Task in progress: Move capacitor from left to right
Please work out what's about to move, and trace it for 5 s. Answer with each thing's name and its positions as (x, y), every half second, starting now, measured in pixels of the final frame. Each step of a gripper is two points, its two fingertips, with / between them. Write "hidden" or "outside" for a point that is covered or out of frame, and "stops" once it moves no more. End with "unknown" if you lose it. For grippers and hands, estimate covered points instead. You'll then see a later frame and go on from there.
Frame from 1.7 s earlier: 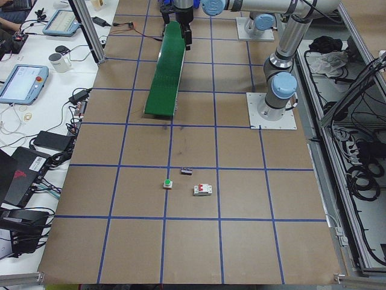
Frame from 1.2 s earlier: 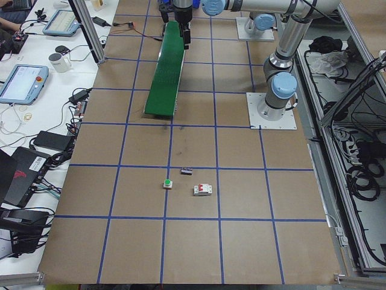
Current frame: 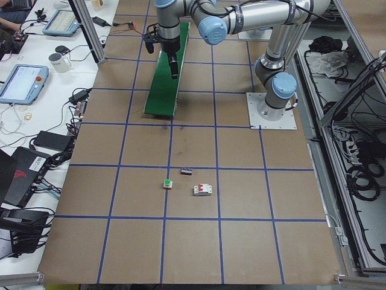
robot's left gripper: (175, 78)/(172, 65) (170, 96)/(170, 82) (167, 119)/(170, 104) (166, 143)/(171, 127) (174, 163)/(181, 147) (179, 172)/(185, 156) (184, 179)/(188, 163) (185, 181)/(187, 165) (187, 179)/(188, 167) (189, 175)/(190, 167) (188, 171)/(189, 165)

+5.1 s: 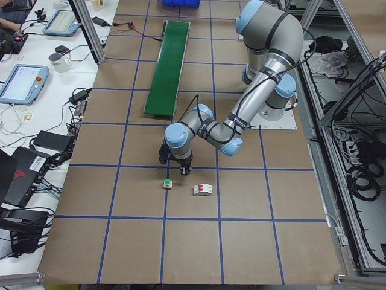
dark cylindrical capacitor: (186, 169) (174, 145) (164, 124) (163, 112) (161, 100) (161, 94) (162, 92) (163, 89) (164, 84) (165, 78) (167, 73)
robot's left gripper: (188, 170)/(189, 164) (176, 153)/(177, 147) (166, 124)/(167, 119) (164, 103)/(164, 98) (163, 98)/(164, 93) (164, 99)/(165, 94) (159, 97)/(161, 87) (165, 85)/(165, 72) (180, 62)/(180, 49) (184, 53)/(183, 40) (181, 54)/(181, 42)
robot's right gripper: outside outside outside outside outside (175, 3)/outside (167, 17)/(168, 9) (172, 27)/(173, 22) (174, 29)/(175, 24) stops

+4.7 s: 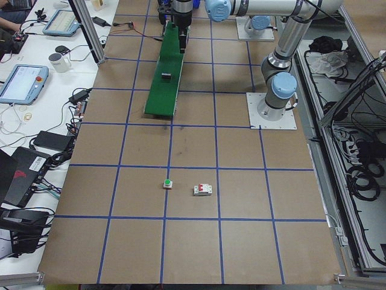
dark cylindrical capacitor: (166, 76) (167, 70) (168, 65) (170, 60) (170, 56) (171, 52) (172, 47) (173, 43) (174, 39) (175, 35) (176, 31)

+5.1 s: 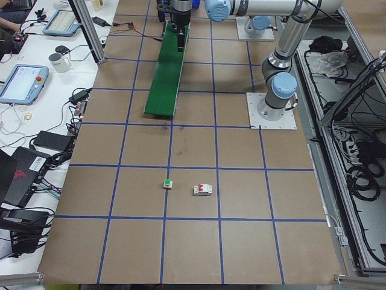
robot's right gripper: (175, 29)/(175, 25) (177, 29)/(177, 25) (176, 25)/(176, 23) (171, 4)/(170, 1) outside outside outside outside outside outside outside

